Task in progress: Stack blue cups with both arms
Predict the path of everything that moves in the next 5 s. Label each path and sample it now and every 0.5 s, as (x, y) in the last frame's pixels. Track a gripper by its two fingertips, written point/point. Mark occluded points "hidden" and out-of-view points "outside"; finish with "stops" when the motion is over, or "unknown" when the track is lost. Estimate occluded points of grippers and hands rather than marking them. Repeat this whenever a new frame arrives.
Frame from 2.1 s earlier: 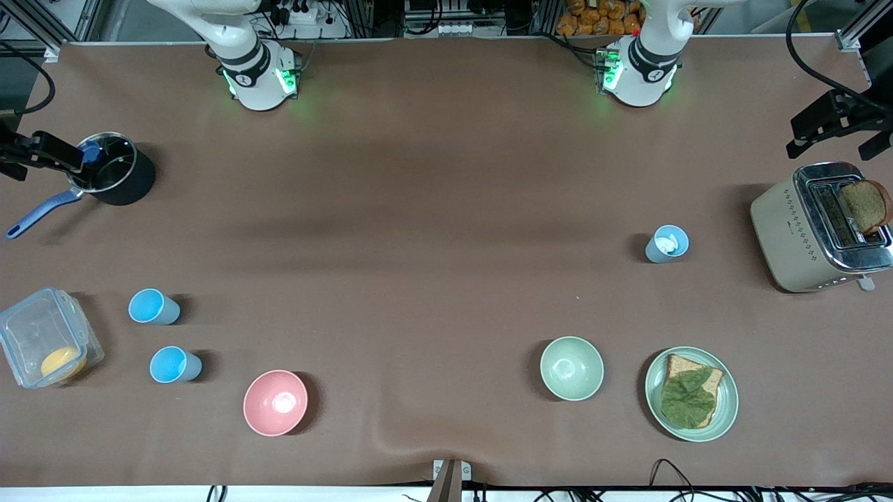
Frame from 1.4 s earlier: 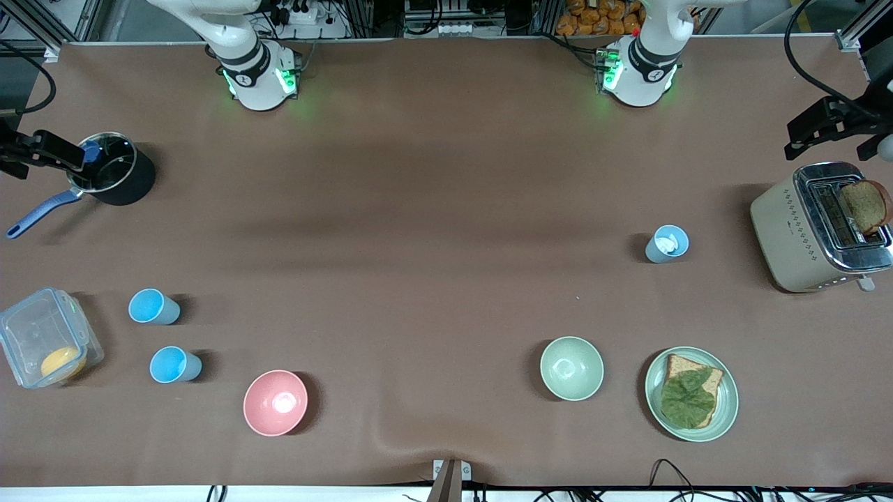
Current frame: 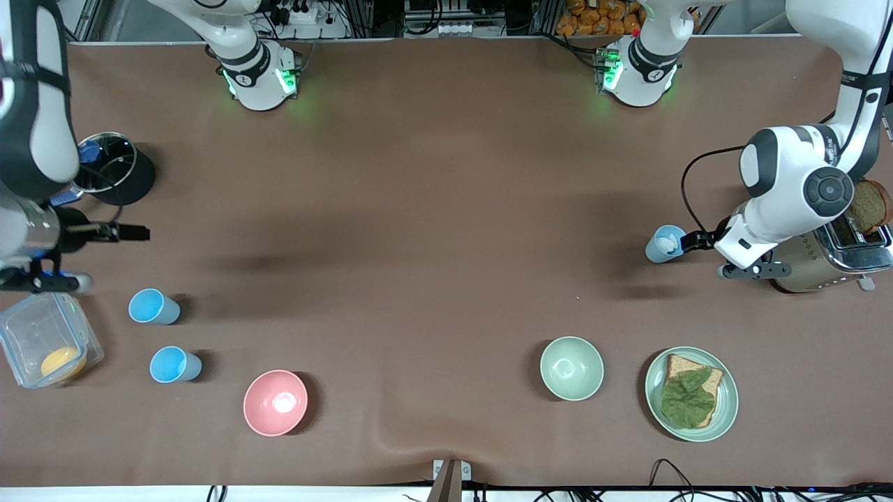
pale blue cup with white contents: (667, 244) (667, 244) (660, 249) (649, 256) (564, 259) (469, 253) (443, 249) (433, 247) stops
bright blue cup: (154, 307) (154, 307) (154, 307) (154, 307) (154, 307) (154, 307) (154, 305) (155, 302) (177, 291) (246, 264) (310, 257)
robot's left gripper: (687, 250)/(726, 249) (677, 246)/(713, 245) (680, 249)/(692, 249) (663, 258)/(665, 258) (576, 261)/(578, 261) (476, 252)/(477, 252) (444, 245)/(447, 244) (431, 252)/(460, 245) (475, 243)/(518, 230) (634, 214)/(687, 202) (725, 184)/(785, 177)
robot's right gripper: (101, 234)/(147, 235) (114, 278)/(155, 277) (127, 298)/(166, 291) (135, 305)/(174, 298) (136, 304)/(174, 297) (140, 303)/(177, 296) (145, 303)/(176, 297) (163, 296)/(167, 295) (178, 285)/(180, 285) (255, 260)/(256, 260) (367, 230)/(368, 230)

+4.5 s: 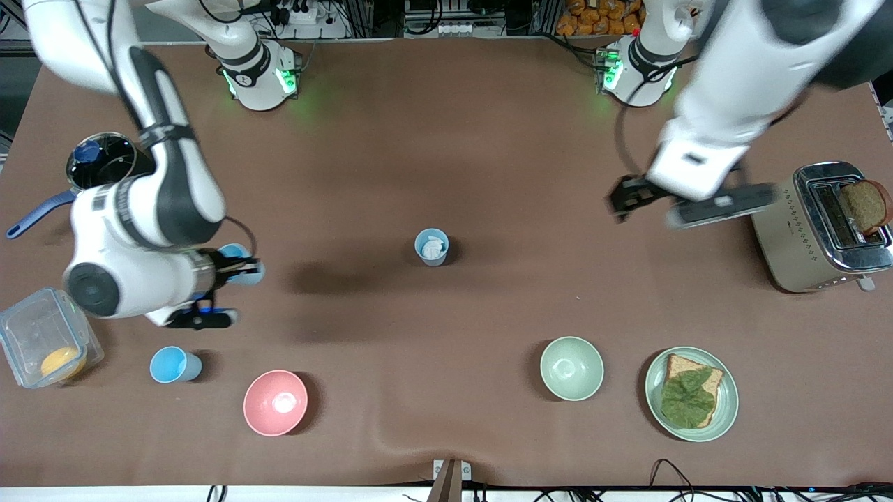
bright blue cup: (240, 265) (305, 257) (370, 250) (433, 243) stops
robot's left gripper: (620, 218)/(672, 206) (722, 185)/(781, 177) (766, 185)/(824, 179) (763, 185)/(822, 178) (764, 183)/(823, 177) (760, 181)/(818, 175) (760, 181)/(818, 175) (759, 181)/(818, 175) stops
robot's right gripper: (247, 262)/(249, 262) (357, 231)/(358, 231) (418, 233)/(420, 232) (425, 232)/(427, 231) (436, 230)/(438, 230) (436, 230)/(438, 230) (436, 230)/(438, 230) (434, 230)/(441, 230) (412, 237)/(451, 236) (314, 254)/(358, 249) (199, 257)/(244, 254)

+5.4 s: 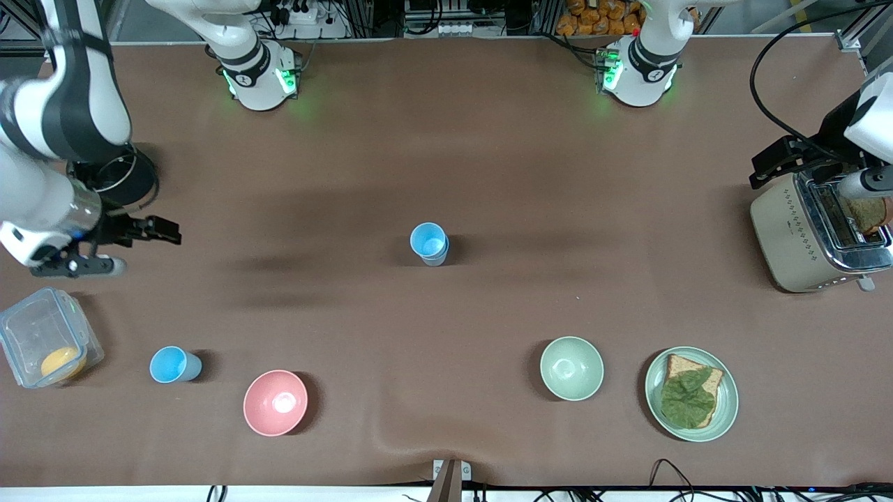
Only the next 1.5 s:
robot's right gripper: (132, 242)/(177, 240) (95, 195)/(149, 188) (74, 173)/(131, 166) unknown

